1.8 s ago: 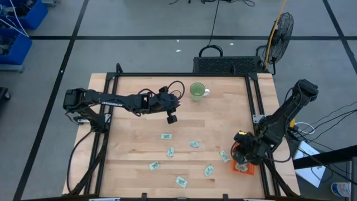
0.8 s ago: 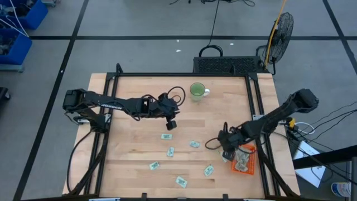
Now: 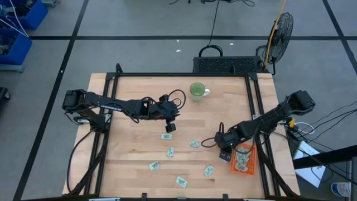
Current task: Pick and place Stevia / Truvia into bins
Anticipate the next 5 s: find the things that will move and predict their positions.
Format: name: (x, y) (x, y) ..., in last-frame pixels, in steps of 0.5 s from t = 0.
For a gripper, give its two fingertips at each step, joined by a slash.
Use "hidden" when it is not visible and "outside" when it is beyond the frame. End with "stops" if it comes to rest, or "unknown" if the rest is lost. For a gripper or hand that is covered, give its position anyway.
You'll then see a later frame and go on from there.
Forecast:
green and white sweetener packet: (224, 156) hidden hidden (223, 159) hidden hidden hidden hidden (242, 156) stops
robot's left gripper: (179, 112)/(180, 114) (179, 112)/(180, 114) (179, 112)/(180, 114) (179, 111)/(180, 114) (178, 112)/(178, 114) (177, 112)/(178, 114) (177, 112)/(178, 114) (167, 127)/(167, 130) (162, 136)/(162, 138) (162, 137)/(162, 140) (164, 136)/(163, 142)
robot's right gripper: (223, 155)/(224, 151) (225, 156)/(226, 152) (227, 152)/(228, 149) (222, 153)/(222, 153) (241, 158)/(241, 158) (244, 153)/(245, 152) (236, 150)/(237, 148) (219, 138)/(220, 135) (213, 122)/(214, 119) (212, 114)/(213, 112) (207, 117)/(208, 114)

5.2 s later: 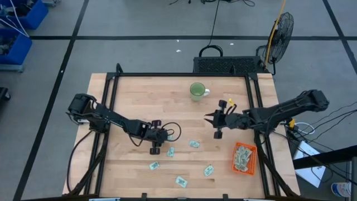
green and white sweetener packet: (167, 137) (168, 136) (174, 135) (180, 134) (185, 133) (187, 132) (187, 132) hidden hidden hidden hidden
robot's left gripper: (164, 136)/(164, 141) (165, 138)/(165, 138) (170, 135)/(170, 135) (178, 136)/(178, 137) (183, 133)/(183, 134) (183, 130)/(183, 131) (184, 127)/(184, 130) (181, 127)/(181, 130) (180, 123)/(181, 126) stops
robot's right gripper: (205, 118)/(206, 115) (198, 124)/(197, 122) (189, 131)/(188, 128) (186, 136)/(184, 130) (186, 137)/(184, 131) (184, 132)/(184, 131) (185, 132)/(185, 132) (195, 135)/(195, 134) (232, 150)/(232, 149) (243, 151)/(244, 150) (243, 158)/(245, 156)

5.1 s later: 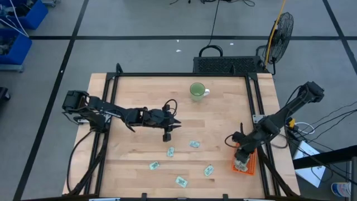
green and white sweetener packet: (194, 144) (194, 144) (194, 144) (194, 143) (196, 142) hidden (243, 156) (241, 156) stops
robot's right gripper: (238, 160)/(240, 158) (213, 142)/(213, 138) (198, 148)/(197, 144) (197, 144)/(197, 141) (197, 142)/(197, 142) (230, 155)/(230, 155) (250, 166)/(250, 166) (247, 175)/(248, 174) (219, 156)/(219, 154) (204, 153)/(204, 150) (191, 141)/(191, 138)

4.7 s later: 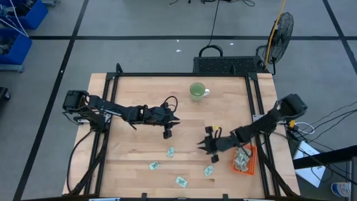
robot's left gripper: (179, 120)/(180, 123) (179, 120)/(180, 123) (179, 120)/(180, 123) (179, 120)/(180, 123) (179, 120)/(180, 123) (179, 120)/(180, 123) (179, 119)/(180, 122) (181, 119)/(181, 122) (181, 119)/(182, 122) (159, 154)/(158, 157) (156, 158)/(155, 161)
robot's right gripper: (198, 147)/(197, 145) (190, 136)/(190, 133) (190, 134)/(191, 132) (191, 139)/(191, 134) (192, 145)/(190, 138) (192, 145)/(190, 138) (192, 146)/(191, 139) stops

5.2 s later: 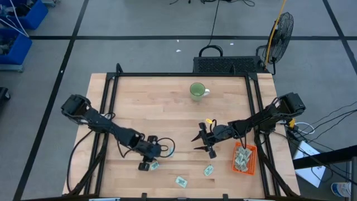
green and white sweetener packet: (154, 165) (154, 165) (154, 165) (157, 162) (173, 142) (183, 130) (185, 128) (188, 127) (192, 127) (198, 127) (206, 129)
robot's left gripper: (157, 158)/(156, 161) (158, 159)/(157, 162) (157, 162)/(156, 165) (156, 163)/(156, 164) (173, 138)/(173, 138) (184, 127)/(184, 127) (183, 125)/(183, 126) (186, 125)/(186, 125) (186, 124)/(186, 126) stops
robot's right gripper: (193, 148)/(191, 141) (194, 148)/(192, 141) (194, 148)/(192, 141) (194, 148)/(192, 141) (188, 137)/(188, 130) (187, 131)/(189, 125) (187, 130)/(188, 125) (186, 131)/(187, 126) (187, 129)/(187, 129) (189, 128)/(189, 128) (204, 130)/(204, 130)

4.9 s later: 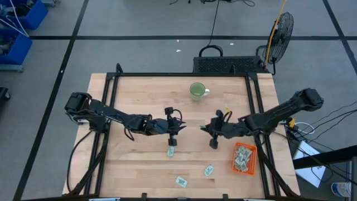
green and white sweetener packet: (203, 127) (217, 137) (231, 147) (239, 154) (240, 156) stops
robot's left gripper: (185, 123)/(186, 126) (185, 118)/(186, 121) (185, 116)/(186, 119) stops
robot's right gripper: (201, 127)/(201, 127) (238, 156)/(238, 156) (248, 160)/(249, 159) (242, 162)/(244, 160) (222, 167)/(222, 165) (215, 165)/(215, 162) (213, 161)/(213, 158) (214, 166)/(215, 163) (210, 166)/(211, 163) (210, 171)/(210, 168) (210, 168)/(209, 164)

